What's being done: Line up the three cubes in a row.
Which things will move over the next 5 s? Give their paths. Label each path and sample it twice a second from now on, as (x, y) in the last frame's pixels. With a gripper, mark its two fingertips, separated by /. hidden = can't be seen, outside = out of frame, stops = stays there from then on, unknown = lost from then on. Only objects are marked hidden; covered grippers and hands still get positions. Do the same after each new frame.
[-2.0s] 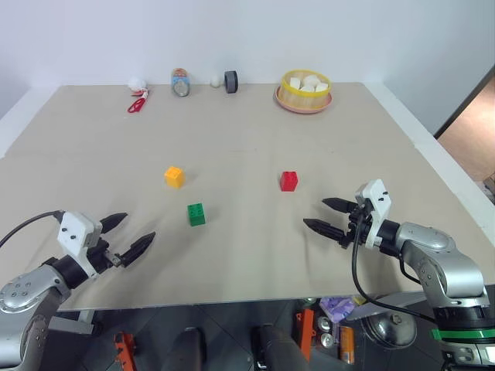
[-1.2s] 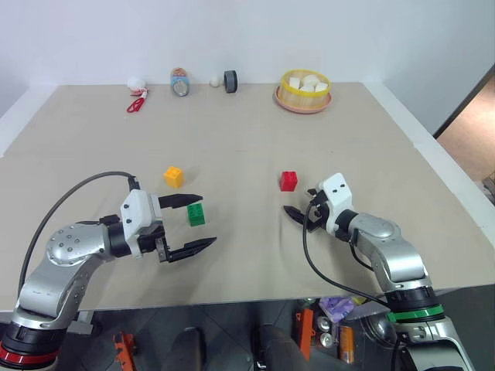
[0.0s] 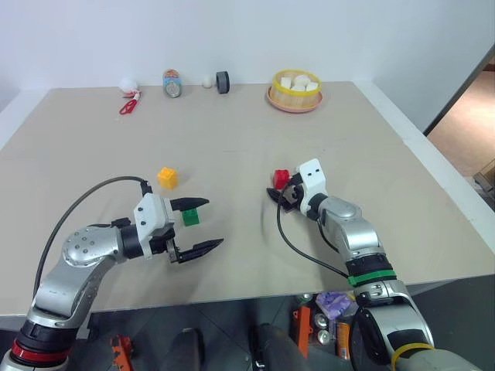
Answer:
red cube: (282, 179) (278, 173) (271, 197) (264, 220) (265, 223) (269, 227) stops
yellow cube: (167, 178) (167, 178) (165, 178) (164, 178) (163, 179) (163, 179) (163, 179) (163, 179) (157, 181) stops
left gripper: (210, 201)/(224, 239) (210, 202)/(226, 239) (196, 211)/(211, 249) (183, 221)/(196, 260) (175, 224)/(190, 264) (173, 222)/(188, 262) (170, 220)/(188, 258) (137, 215)/(161, 243) (129, 213)/(155, 234) (137, 220)/(162, 241) (145, 230)/(168, 251)
right gripper: (292, 178)/(266, 188) (287, 173)/(271, 180) (278, 193)/(267, 205) (269, 213)/(262, 231) (270, 215)/(264, 235) (273, 218)/(269, 242) (268, 218)/(272, 252) (286, 190)/(288, 220) (285, 152)/(283, 182) (282, 159)/(283, 188) (276, 153)/(279, 183)

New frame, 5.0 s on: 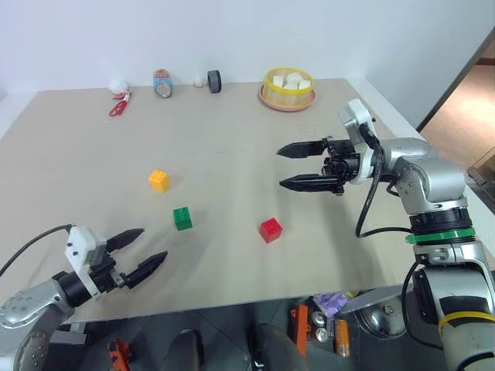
green cube: (183, 218) (183, 218) (183, 218) (185, 217) (189, 214) (221, 237) (236, 243) (237, 231) (227, 233) (233, 234) (231, 234)
left gripper: (145, 230)/(168, 251) (152, 215)/(175, 235) (164, 213)/(183, 233) (176, 209)/(193, 230) (183, 213)/(194, 225) (215, 233)/(223, 249) (230, 238)/(236, 255) (231, 227)/(237, 242) (222, 230)/(230, 243) (227, 230)/(234, 245) (224, 227)/(230, 254)
right gripper: (276, 153)/(279, 183) (258, 178)/(260, 211) (255, 174)/(256, 208) (254, 175)/(254, 209) (255, 175)/(254, 209) (272, 187)/(272, 221) (276, 188)/(276, 223) (277, 187)/(275, 221) (275, 184)/(274, 219) (275, 183)/(272, 217) (273, 181)/(271, 215)

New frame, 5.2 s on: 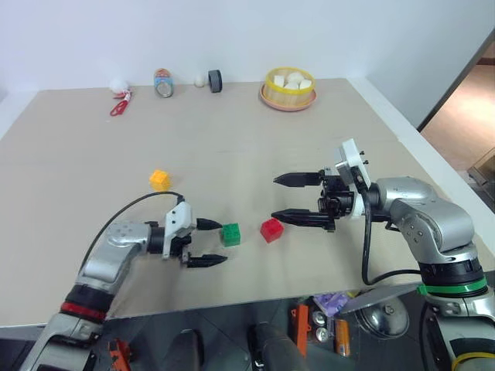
red cube: (271, 230) (272, 230) (273, 230) (278, 229) (283, 228) stops
green cube: (230, 234) (232, 234) (233, 234) (239, 232) (244, 229) (243, 230) stops
yellow cube: (160, 181) (161, 181) (163, 180) (170, 177) (179, 174) (185, 173) (182, 179) (191, 224) (195, 236) stops
left gripper: (223, 226)/(228, 258) (163, 207)/(179, 234) (138, 198)/(167, 213) (148, 186)/(177, 198) (166, 175)/(189, 185) (178, 176)/(192, 182) (176, 181)/(188, 191) (185, 222)/(193, 237) (189, 232)/(195, 249) (191, 233)/(196, 249) (194, 230)/(198, 254)
right gripper: (273, 180)/(271, 214) (271, 171)/(264, 202) (258, 160)/(242, 187) (254, 158)/(237, 185) (254, 158)/(237, 185) (255, 160)/(239, 188) (260, 168)/(252, 198) (279, 177)/(279, 212) stops

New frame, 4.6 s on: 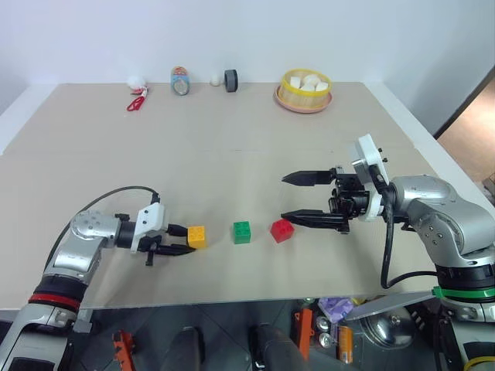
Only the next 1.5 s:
left gripper: (191, 233)/(196, 249) (194, 229)/(199, 256) (155, 219)/(167, 248) (112, 199)/(137, 221)
right gripper: (282, 179)/(280, 215) (282, 179)/(280, 214) (288, 172)/(285, 204) (300, 167)/(292, 195)

